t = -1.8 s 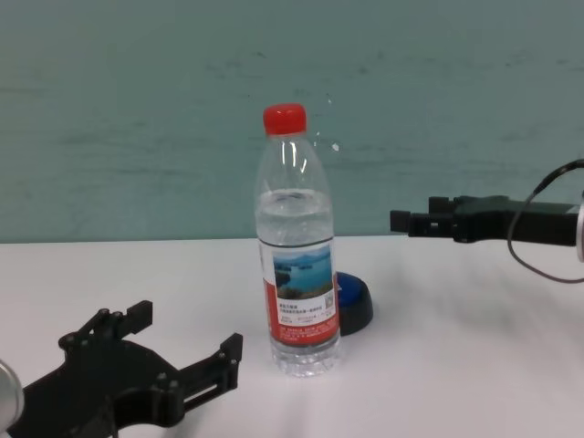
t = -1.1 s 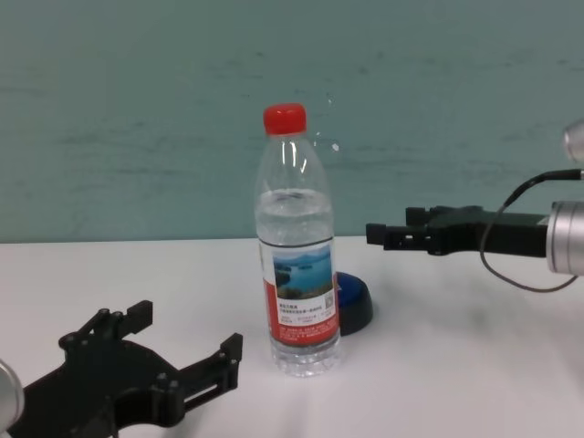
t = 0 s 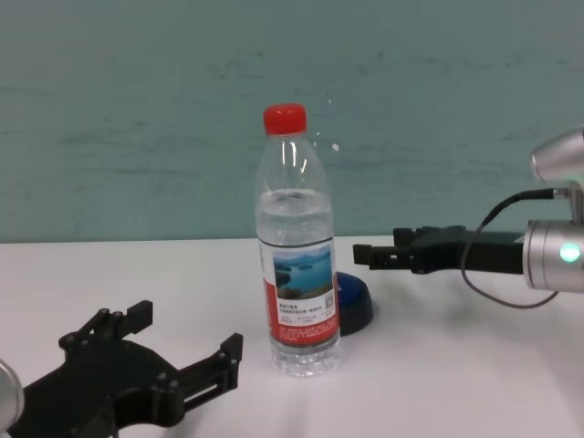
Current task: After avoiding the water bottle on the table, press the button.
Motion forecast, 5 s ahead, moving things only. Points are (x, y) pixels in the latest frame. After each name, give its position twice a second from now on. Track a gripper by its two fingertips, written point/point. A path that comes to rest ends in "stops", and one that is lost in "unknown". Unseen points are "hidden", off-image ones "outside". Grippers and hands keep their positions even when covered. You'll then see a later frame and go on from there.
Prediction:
blue button with black base: (339, 303) (339, 303) (339, 303) (339, 303) (342, 303) (339, 303) (338, 298) (337, 294) stops
right gripper: (357, 255)/(397, 237) (352, 259)/(392, 241) (348, 262)/(388, 245) (343, 267)/(383, 249) (338, 273)/(377, 255) (340, 273)/(381, 255) (343, 273)/(383, 255) (345, 273)/(385, 256) (348, 271)/(388, 255) (355, 262)/(396, 246) (362, 253)/(403, 237)

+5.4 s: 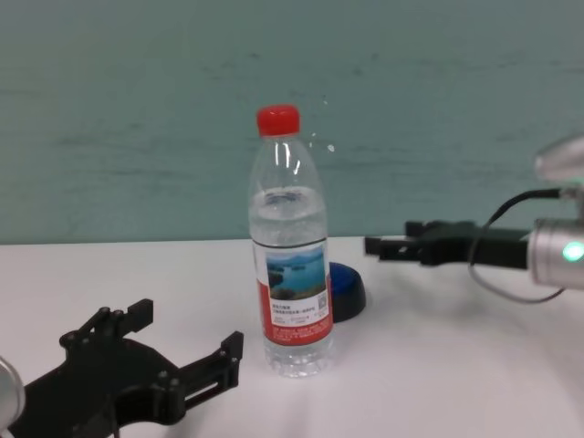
right gripper: (368, 246)/(409, 230) (402, 197)/(446, 182) (453, 191)/(501, 171) (513, 234)/(566, 214) (512, 281)/(572, 260) (477, 288)/(540, 262) (439, 269)/(504, 241) (438, 276)/(503, 250) (449, 285)/(513, 261) stops

